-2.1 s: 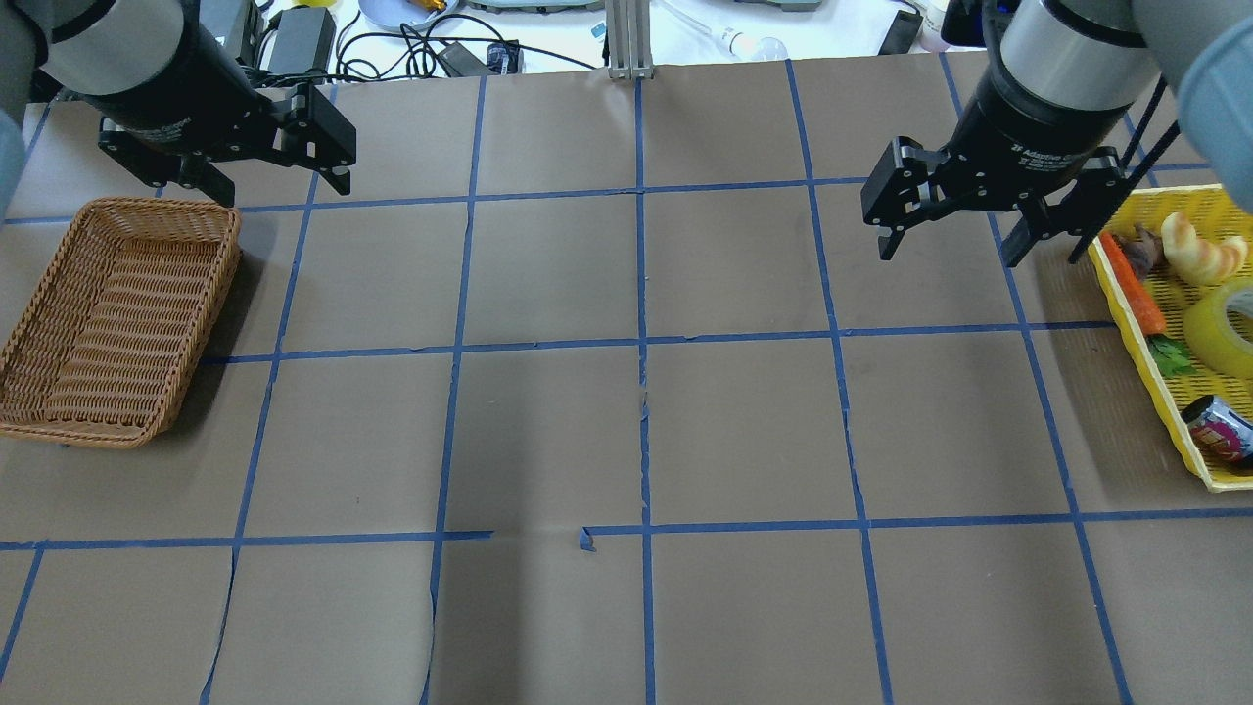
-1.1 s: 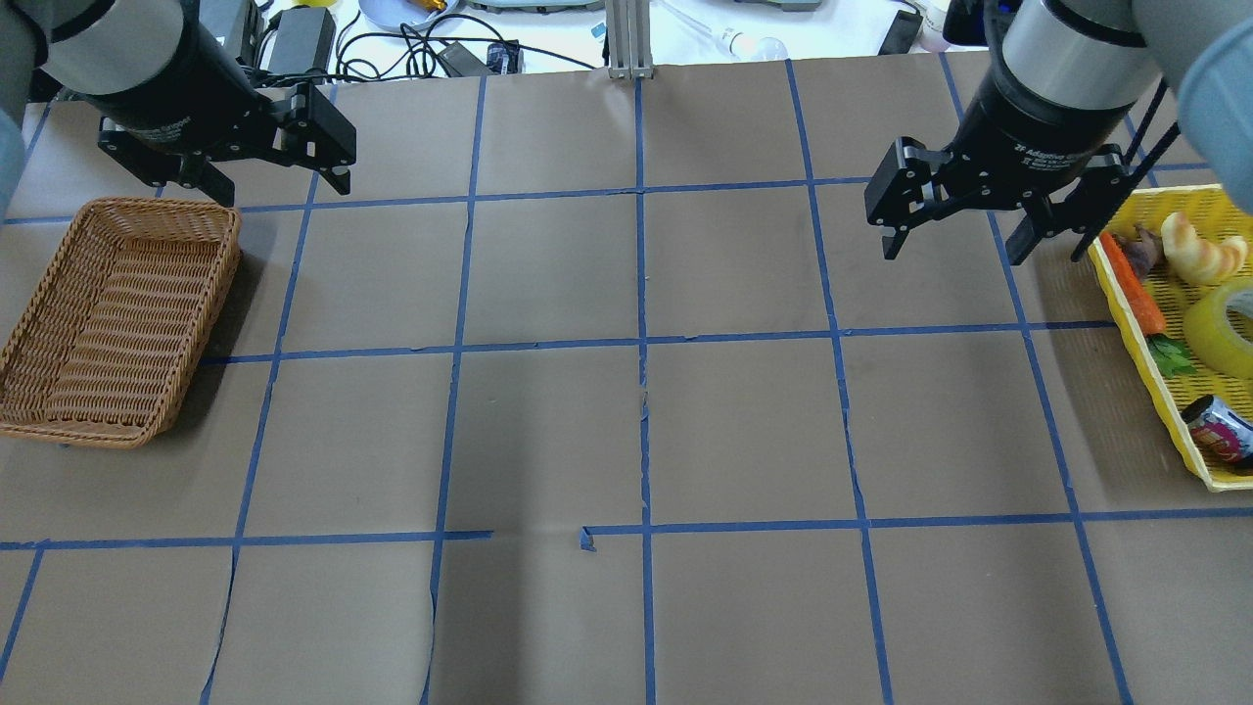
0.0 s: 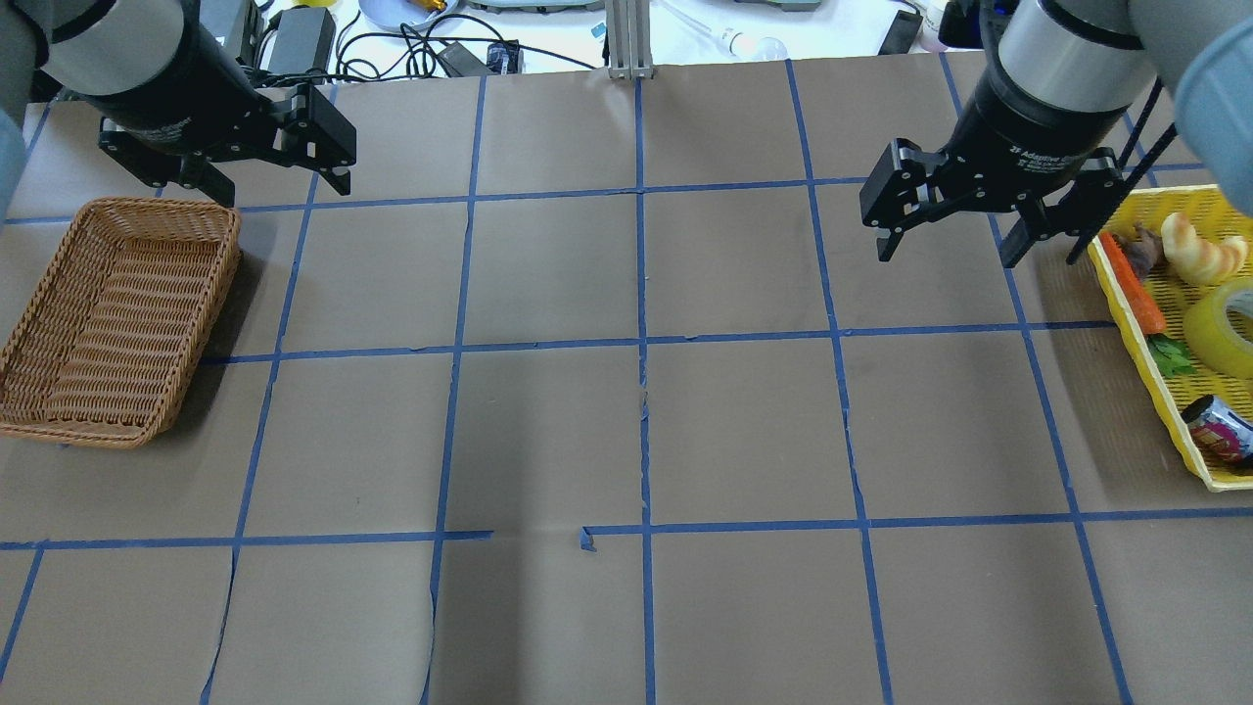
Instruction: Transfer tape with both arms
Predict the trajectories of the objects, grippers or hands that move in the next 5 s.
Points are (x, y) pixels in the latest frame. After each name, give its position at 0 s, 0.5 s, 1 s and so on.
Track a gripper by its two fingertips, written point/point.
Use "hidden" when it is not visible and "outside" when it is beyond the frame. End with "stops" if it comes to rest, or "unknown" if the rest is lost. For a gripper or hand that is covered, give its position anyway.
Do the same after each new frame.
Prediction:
robot's right gripper: (886, 254)/(999, 260) (888, 254)/(1001, 260) (889, 255)/(1003, 261) (902, 243)/(1014, 250) (1061, 184)/(1174, 195) (1196, 217)/outside (1200, 268)/outside (1186, 296)/outside (1186, 312)/outside (1205, 320)/(1240, 321) (1231, 303)/(1251, 304)

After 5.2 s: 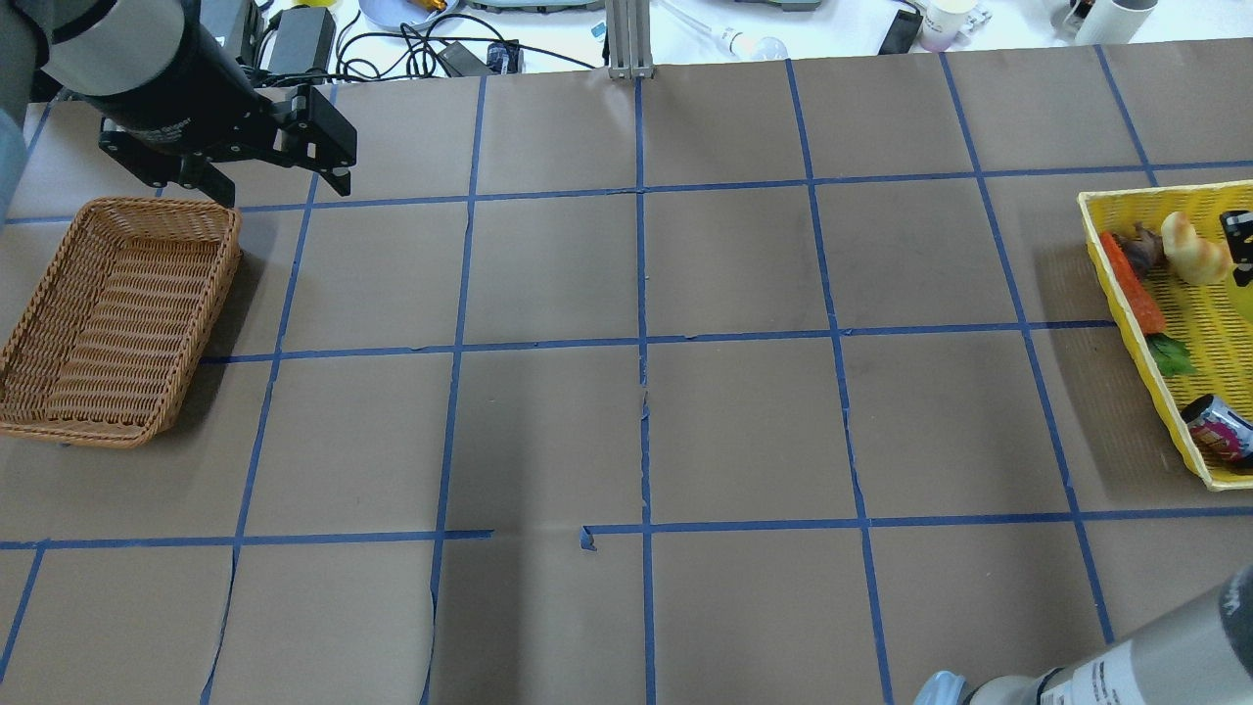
yellow tape roll: hidden (1096, 243) (832, 251) (711, 257) (655, 263) (640, 264) stops
robot's left gripper: (237, 199)/(343, 186) (237, 198)/(343, 186) (236, 198)/(342, 186) (235, 198)/(341, 186) (234, 198)/(340, 186) (234, 198)/(339, 186) (270, 182)/(368, 172) (390, 177)/(473, 167) (512, 206)/(583, 189) (562, 239)/(625, 220) (582, 262)/(630, 248)
robot's right gripper: (1240, 281)/outside (1042, 222)/(1063, 225) (774, 235)/(791, 242) (659, 231)/(673, 237) (615, 244)/(628, 252) (603, 242)/(617, 250) (598, 212)/(655, 237) (736, 178)/(820, 194) (855, 233)/(955, 241) (869, 268)/(974, 275) (873, 258)/(978, 265)

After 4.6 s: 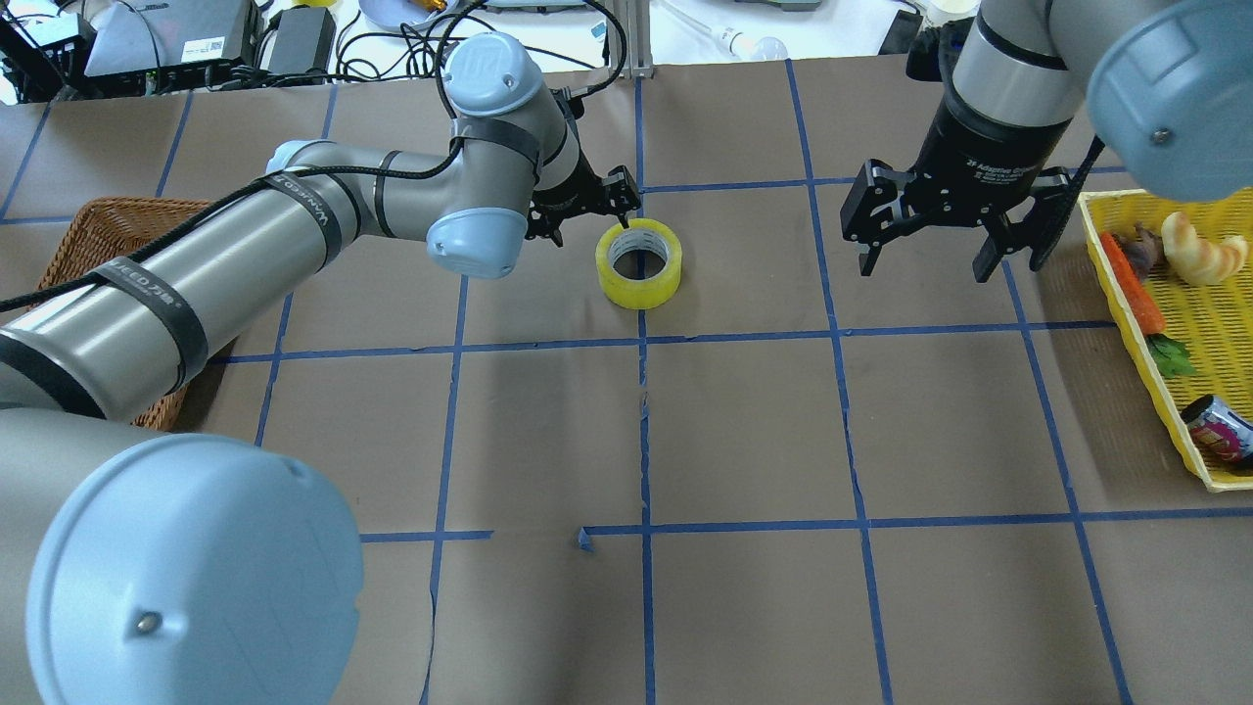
yellow tape roll: (638, 264) (640, 264) (614, 239) (419, 198) (177, 234) (69, 293) (119, 307) (141, 313) stops
robot's left gripper: (569, 249)/(628, 231) (590, 261)/(629, 249) (558, 239)/(572, 235) (384, 189)/(399, 187) (122, 225)/(135, 228) (38, 276)/(49, 282) (90, 290)/(101, 295) (88, 262)/(122, 275) (174, 181)/(233, 192) (285, 186)/(372, 194) (274, 235)/(383, 233)
robot's right gripper: (872, 268)/(976, 274) (873, 256)/(978, 263) (872, 242)/(977, 248) stops

